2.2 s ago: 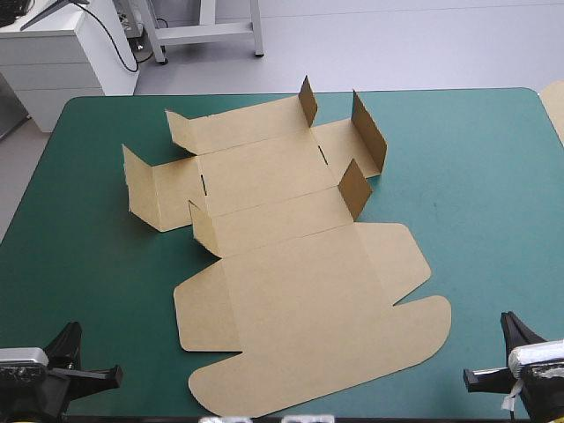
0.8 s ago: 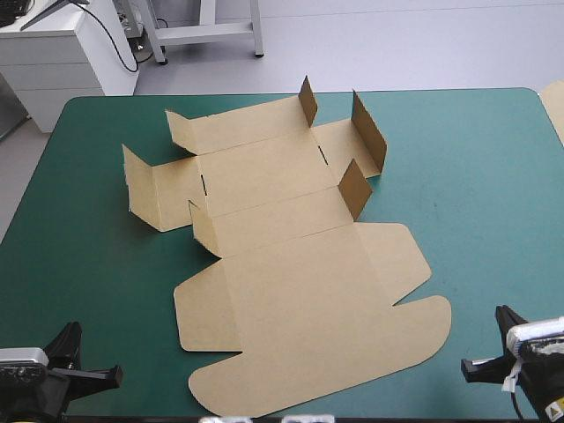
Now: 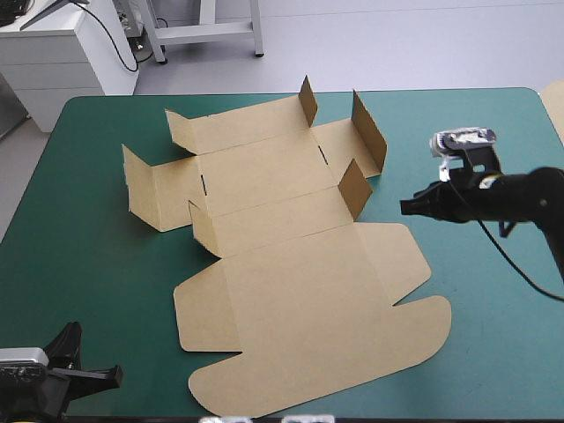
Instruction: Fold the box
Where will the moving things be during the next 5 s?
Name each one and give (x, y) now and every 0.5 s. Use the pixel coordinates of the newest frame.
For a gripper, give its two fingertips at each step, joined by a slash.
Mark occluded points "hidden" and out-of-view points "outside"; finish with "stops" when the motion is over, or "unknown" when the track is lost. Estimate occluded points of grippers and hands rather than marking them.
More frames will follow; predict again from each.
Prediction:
brown cardboard box: (289, 250) (289, 250) (289, 250) (290, 251) (296, 249) (303, 253) (299, 265) (300, 271) (302, 276) stops
left gripper: (70, 323)/(78, 323) (70, 323)/(78, 323) (70, 323)/(78, 323) (70, 323)/(78, 323) (70, 323)/(78, 323) (70, 323)/(78, 323) (70, 323)/(77, 323) (70, 322)/(77, 322) (69, 321)/(76, 321) (66, 315)/(73, 315) (51, 296)/(57, 297)
right gripper: (429, 186)/(436, 183) (369, 167)/(380, 165) (346, 181)/(359, 175) (348, 186)/(355, 182) (349, 181)/(353, 178) (334, 174)/(337, 171) (311, 181)/(313, 175) (308, 182)/(311, 175) (304, 184)/(308, 175) (318, 163)/(327, 157) (361, 169)/(373, 168)

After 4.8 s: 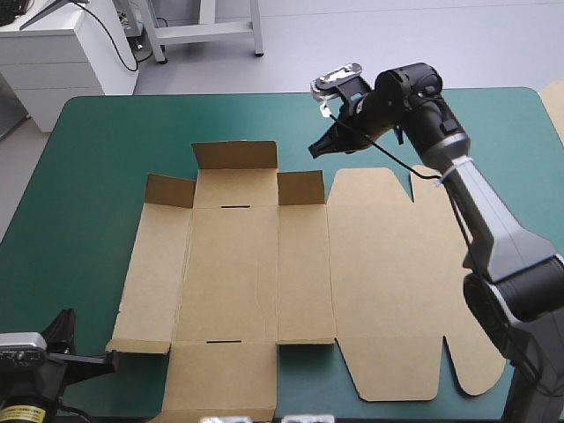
brown cardboard box: (304, 278) (304, 278) (304, 278) (304, 278) (304, 278) (306, 278) (308, 278) (305, 278) (285, 263) (281, 259) (295, 271)
left gripper: (65, 310)/(72, 310) (33, 278)/(39, 280) (54, 253)/(60, 258) (99, 265)/(101, 272) (127, 292)/(131, 290) (153, 294)/(163, 290) (163, 291)/(171, 287) (160, 289)/(166, 286) (141, 247)/(146, 246) (165, 193)/(169, 195) (222, 176)/(225, 181)
right gripper: (339, 151)/(352, 149) (387, 191)/(400, 190) (440, 240)/(454, 236) (473, 286)/(489, 282) (475, 308)/(492, 303) (470, 312)/(486, 309) stops

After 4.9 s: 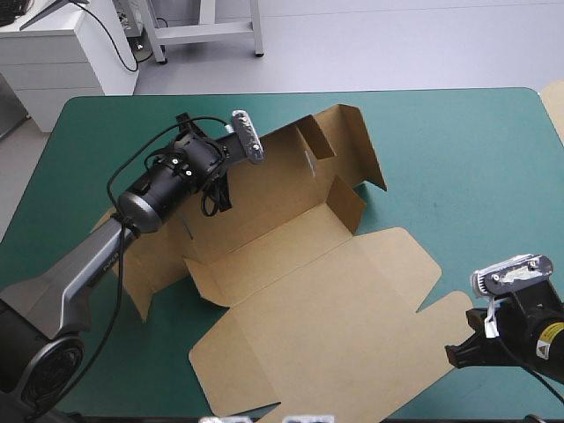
brown cardboard box: (293, 271) (303, 270) (311, 268) (313, 267) (315, 271) (318, 275) (319, 275) (320, 274) (318, 275) (317, 276) (313, 278)
left gripper: (216, 179)/(219, 183) (243, 168)/(245, 173) (264, 161)/(265, 166) (267, 163)/(267, 169) (267, 169)/(267, 174) (267, 175)/(267, 180) (271, 173)/(271, 178) (274, 169)/(274, 174) stops
right gripper: (468, 312)/(485, 309) (476, 304)/(492, 301) (473, 273)/(487, 269) (442, 189)/(454, 185) (438, 161)/(449, 159) (435, 133)/(445, 134) (430, 127)/(439, 127) (427, 135)/(433, 138) (416, 165)/(422, 168) (409, 195)/(414, 198) (397, 206)/(400, 203)

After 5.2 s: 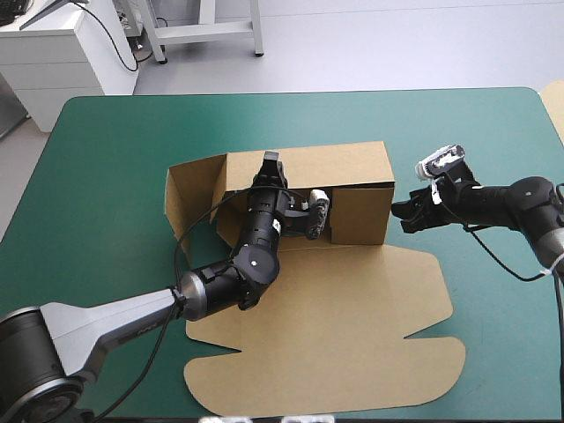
brown cardboard box: (311, 278) (300, 281) (293, 282) (293, 282) (292, 282) (294, 281) stops
right gripper: (392, 210)/(395, 204) (390, 223)/(394, 217) (387, 233)/(392, 227) (380, 223)/(388, 217) (353, 226)/(373, 220) (352, 210)/(385, 201) (353, 207)/(388, 197) (345, 208)/(381, 202) (354, 237)/(389, 228) (368, 242)/(401, 233) (382, 238)/(413, 229)

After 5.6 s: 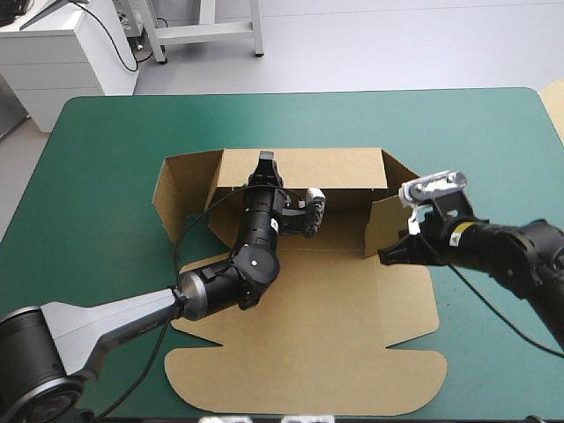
left gripper: (267, 167)/(267, 172) (267, 167)/(267, 172) (267, 167)/(267, 172) (267, 167)/(267, 172) (267, 167)/(267, 172) (267, 167)/(267, 172) (267, 167)/(267, 172) (267, 167)/(267, 172) (267, 167)/(267, 172) (266, 167)/(266, 173) (272, 171)/(272, 191)
right gripper: (399, 233)/(428, 225) (402, 214)/(427, 207) (404, 194)/(425, 190) (403, 193)/(419, 188) (392, 220)/(407, 208) (378, 230)/(405, 215) (374, 219)/(402, 209) (366, 211)/(392, 202) (364, 205)/(385, 197) (371, 201)/(382, 197) (371, 189)/(379, 185)

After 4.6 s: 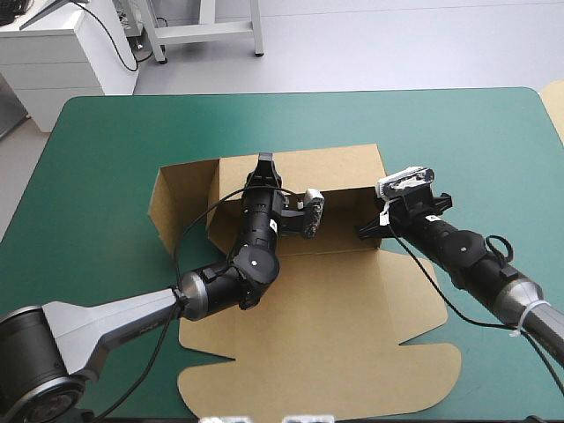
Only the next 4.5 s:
brown cardboard box: (304, 280) (309, 274) (305, 262) (315, 267) (323, 274) (325, 269) (326, 252) (320, 277) (328, 287) (330, 280)
left gripper: (266, 167)/(266, 174) (274, 172)/(273, 195) (291, 196)/(289, 219) (299, 206)/(298, 229) (228, 138)/(242, 150) (122, 146)/(125, 159) (109, 209)/(109, 218) stops
right gripper: (373, 200)/(382, 197) (371, 186)/(378, 183) (363, 172)/(370, 168) (370, 168)/(376, 164) (375, 174)/(381, 171) (378, 171)/(384, 168) (390, 162)/(396, 161) (394, 181)/(401, 181) (395, 188)/(401, 187) (385, 180)/(391, 179)

